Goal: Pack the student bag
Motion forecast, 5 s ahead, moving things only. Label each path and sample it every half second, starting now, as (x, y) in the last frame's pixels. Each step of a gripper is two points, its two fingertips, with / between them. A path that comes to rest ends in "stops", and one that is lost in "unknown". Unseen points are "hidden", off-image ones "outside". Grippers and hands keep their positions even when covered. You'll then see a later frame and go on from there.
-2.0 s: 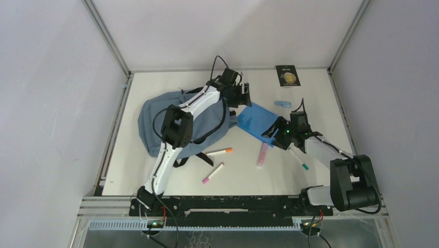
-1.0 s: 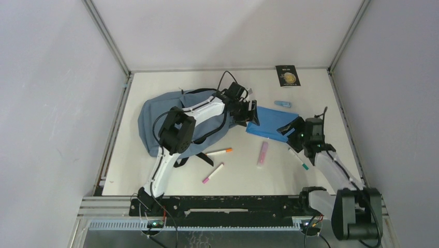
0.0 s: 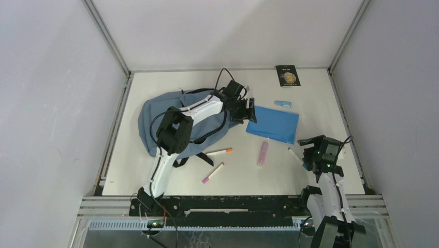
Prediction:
white marker with green cap: (298, 158) (289, 160) (281, 163) stops
robot's left gripper: (244, 123)/(256, 122) (242, 122)/(255, 121) (242, 121)/(255, 120) (242, 114)/(254, 113) (248, 120)/(260, 119) (248, 122)/(260, 121) (247, 123)/(259, 122) stops
robot's right gripper: (299, 142)/(303, 157) (283, 143)/(289, 157) (270, 142)/(278, 155) (288, 132)/(290, 147) (292, 127)/(291, 141) (289, 128)/(288, 143) (289, 124)/(287, 138) (289, 124)/(286, 137) (290, 122)/(287, 134) (290, 120)/(287, 132) (286, 114)/(284, 126)

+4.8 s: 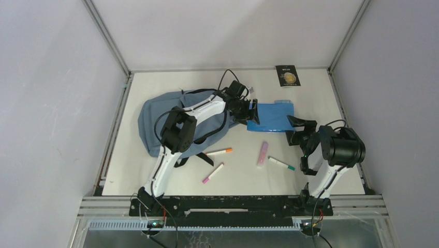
blue notebook: (270, 117) (273, 119) (276, 121) (279, 114) (283, 100) (275, 98) (268, 105) (255, 117) (244, 129) (240, 131) (233, 114)
robot's left gripper: (247, 125)/(259, 124) (248, 126)/(259, 126) (239, 132)/(252, 131) (236, 124)/(249, 122) (232, 118)/(244, 113) (231, 105)/(239, 96) (236, 105)/(241, 97) (226, 104)/(232, 105) (227, 105)/(229, 112) (233, 114)/(232, 119) (221, 94)/(221, 94)
robot's right gripper: (288, 115)/(286, 127) (284, 120)/(284, 122) (290, 128)/(290, 128) (295, 116)/(295, 116) (298, 106)/(298, 106) (288, 102)/(288, 102) (279, 101)/(279, 101) (270, 113)/(270, 113) (263, 121)/(263, 121) (260, 121)/(260, 121) (271, 111)/(277, 110)

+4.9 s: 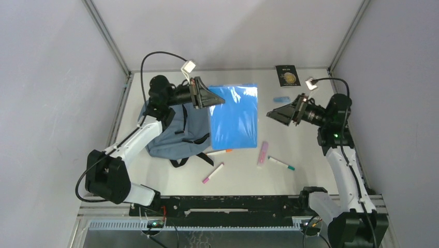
blue notebook: (233, 116) (230, 95) (239, 91) (252, 93) (273, 100) (298, 112) (297, 113) (277, 114) (240, 114) (217, 114) (203, 117)
robot's left gripper: (225, 100)/(225, 100) (213, 79)/(213, 79) (214, 81)/(214, 81) (210, 92)/(215, 87) (214, 108)/(230, 112) (219, 110)/(231, 118) (218, 113)/(219, 113) (200, 92)/(200, 92) (195, 104)/(195, 104) (197, 98)/(197, 98) (193, 98)/(193, 98)
robot's right gripper: (268, 113)/(273, 110) (254, 127)/(257, 127) (244, 107)/(244, 108) (248, 98)/(248, 98) (297, 104)/(297, 104) (303, 118)/(303, 118) (302, 118)/(302, 118) (289, 118)/(289, 118) (245, 114)/(245, 114) (226, 112)/(226, 112) (197, 117)/(197, 117)

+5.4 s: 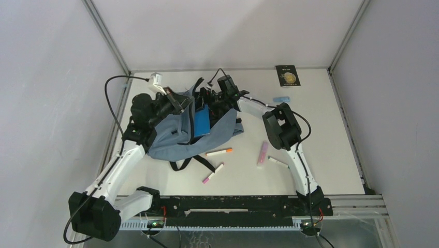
robot's left gripper: (193, 97)/(193, 97) (190, 97)/(190, 97) (190, 96)/(190, 96) (190, 97)/(190, 97) (191, 97)/(191, 97) (193, 100)/(193, 100) (187, 107)/(201, 101) (169, 93)/(186, 88) (172, 96)/(188, 91) stops
robot's right gripper: (190, 113)/(199, 120) (200, 106)/(210, 113) (204, 116)/(206, 117) (202, 112)/(211, 116) (202, 116)/(209, 119) (217, 109)/(218, 109) (274, 80)/(282, 84) (283, 73)/(291, 77) (284, 79)/(292, 83) (283, 81)/(291, 85) (279, 82)/(286, 88)

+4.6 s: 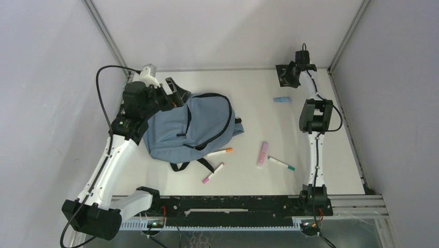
black booklet with gold emblem: (288, 75) (287, 75) (287, 76) (285, 76) (278, 80) (267, 91) (254, 105) (248, 111) stops
robot's left gripper: (173, 96)/(189, 93) (171, 97)/(188, 94) (171, 98)/(188, 95) (171, 98)/(188, 95) (168, 98)/(185, 96) (165, 102)/(182, 100) (166, 107)/(183, 105) (200, 120)/(215, 120) (235, 123)/(252, 126) (219, 124)/(235, 124) (220, 121)/(236, 121)
robot's right gripper: (283, 81)/(290, 86) (278, 85)/(285, 90) (281, 71)/(291, 79) (280, 71)/(286, 81) (271, 75)/(277, 85) (253, 83)/(261, 92) (243, 100)/(252, 110) (242, 101)/(252, 111) (275, 97)/(284, 107) (260, 94)/(272, 100) (249, 98)/(264, 100)

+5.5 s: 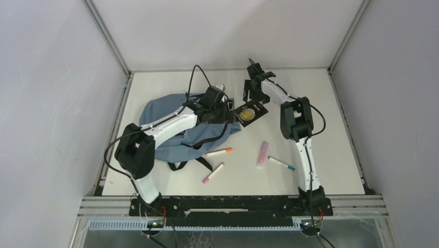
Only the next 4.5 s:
black booklet with gold emblem: (250, 112) (261, 129) (261, 130) (261, 130) (263, 130) (263, 127) (262, 121) (261, 115) (261, 110) (268, 111)
robot's left gripper: (218, 121)/(235, 120) (226, 122)/(243, 122) (240, 129)/(257, 128) (242, 125)/(259, 123) (247, 127)/(261, 122) (253, 126)/(259, 123) (257, 119)/(257, 119) (254, 107)/(254, 107) (254, 107)/(254, 107) (229, 110)/(239, 108)
robot's right gripper: (250, 103)/(264, 104) (265, 118)/(279, 123) (272, 120)/(285, 129) (267, 120)/(280, 129) (268, 118)/(279, 128) (268, 117)/(278, 128) (269, 120)/(279, 130) (270, 117)/(274, 128) (268, 112)/(268, 115) (273, 113)/(273, 113)

